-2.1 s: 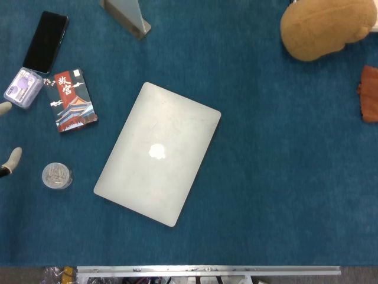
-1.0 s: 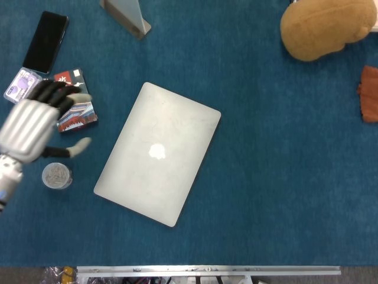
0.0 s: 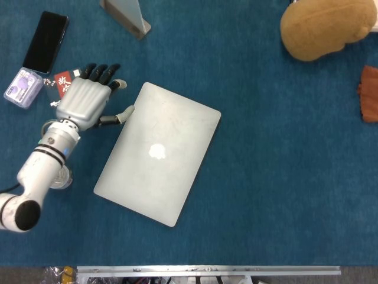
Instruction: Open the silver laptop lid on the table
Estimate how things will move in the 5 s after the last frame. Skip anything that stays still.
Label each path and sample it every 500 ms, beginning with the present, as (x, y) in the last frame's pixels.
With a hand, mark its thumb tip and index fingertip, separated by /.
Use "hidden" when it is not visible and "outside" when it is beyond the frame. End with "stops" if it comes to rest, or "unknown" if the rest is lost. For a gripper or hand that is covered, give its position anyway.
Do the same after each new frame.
silver laptop: (158, 153) (158, 153) (158, 153) (158, 153) (164, 163) stops
left robot hand: (133, 106)/(125, 86) (142, 107)/(131, 87) (149, 107)/(137, 88) (151, 108)/(138, 89) (165, 118)/(153, 98) (173, 133)/(166, 102) (165, 155)/(169, 111) (156, 184)/(170, 134) (166, 206)/(186, 160) (181, 222)/(207, 181) (190, 227)/(219, 188)

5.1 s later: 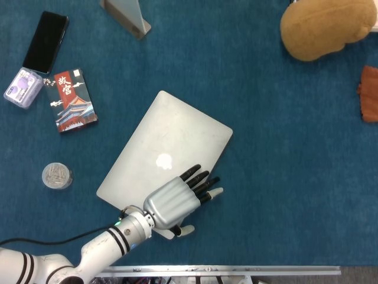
silver laptop: (165, 164) (164, 163) (163, 161) (160, 155) (159, 154) (159, 154) (159, 154) (159, 154) (159, 153) stops
left robot hand: (193, 228)/(222, 190) (190, 224)/(221, 189) (185, 220)/(219, 187) (177, 211)/(213, 180) (174, 207)/(209, 176) (176, 211)/(211, 180) (177, 212)/(211, 181) (177, 213)/(211, 182) (175, 212)/(208, 180) (173, 200)/(203, 165) (178, 164)/(192, 128)

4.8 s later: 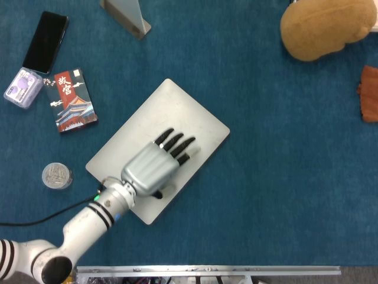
silver laptop: (158, 151) (158, 151) (158, 151) (158, 151) (158, 151) (158, 151) (158, 151) (158, 151) (158, 151) (164, 165) (166, 170)
left robot hand: (174, 187)/(199, 149) (184, 130)/(182, 96) (166, 101)/(155, 84) (164, 100)/(152, 87) (170, 105)/(157, 92) (176, 112)/(163, 97) (177, 114)/(164, 99) (161, 101)/(148, 86) (164, 106)/(151, 93) (174, 122)/(162, 106) (176, 119)/(169, 95)

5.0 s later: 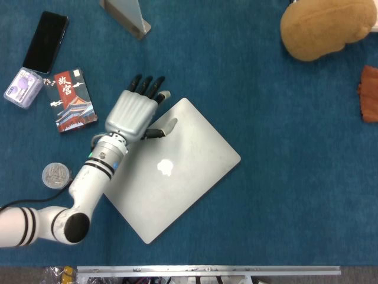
left robot hand: (176, 119)/(169, 95) (149, 104)/(145, 63) (81, 97)/(70, 52) (50, 106)/(31, 60) (28, 108)/(7, 63) (17, 111)/(0, 66) (10, 114)/(0, 70) (3, 118)/(0, 75) outside outside outside
right robot hand: outside outside (359, 123)/(368, 61) (300, 158)/(288, 99) (248, 196)/(217, 145) (214, 223)/(171, 181) (192, 235)/(145, 201) (177, 240)/(131, 210) (167, 238)/(121, 209) (161, 234)/(114, 205) (157, 226)/(112, 196)

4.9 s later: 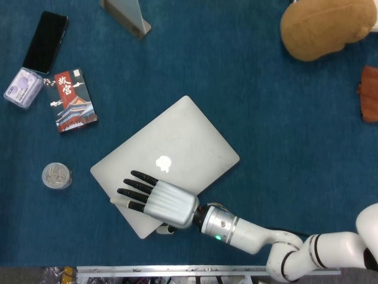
silver laptop: (165, 166) (164, 153) (164, 142) (164, 142) (164, 142) (164, 142) (164, 142) (166, 143) (167, 143) (167, 143) (169, 149)
left robot hand: outside outside outside outside outside outside outside (4, 124)/(0, 78) (8, 124)/(0, 79) (8, 124)/(0, 78) (14, 127)/(0, 80)
right robot hand: (157, 230)/(111, 200) (155, 211)/(116, 178) (155, 196)/(119, 157) (166, 127)/(140, 90) (173, 101)/(146, 70) (176, 103)/(152, 73) (178, 101)/(155, 72) (183, 100)/(159, 72) (196, 97)/(174, 68) (193, 95)/(171, 66) (203, 103)/(180, 76)

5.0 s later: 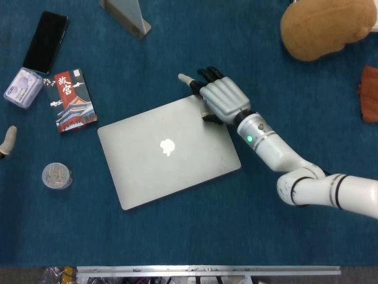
silver laptop: (169, 149) (172, 153) (172, 153) (172, 153) (172, 153) (172, 153) (170, 149) (168, 141) (165, 133) (164, 129) (163, 126)
left robot hand: (14, 127)/(0, 80) (16, 129)/(0, 83) (7, 125)/(0, 80) (7, 129)/(0, 84) (5, 131)/(0, 86) (4, 132)/(0, 87) (3, 132)/(0, 87) (0, 134)/(0, 89) outside (2, 151)/(0, 109) (25, 165)/(24, 131)
right robot hand: (203, 103)/(180, 76) (215, 110)/(192, 82) (194, 172)/(167, 121) (188, 199)/(151, 159) (182, 200)/(145, 163) (179, 198)/(142, 162) (175, 193)/(141, 162) (169, 183)/(137, 156) (161, 169)/(129, 143) (159, 159)/(125, 132) (157, 151)/(122, 123)

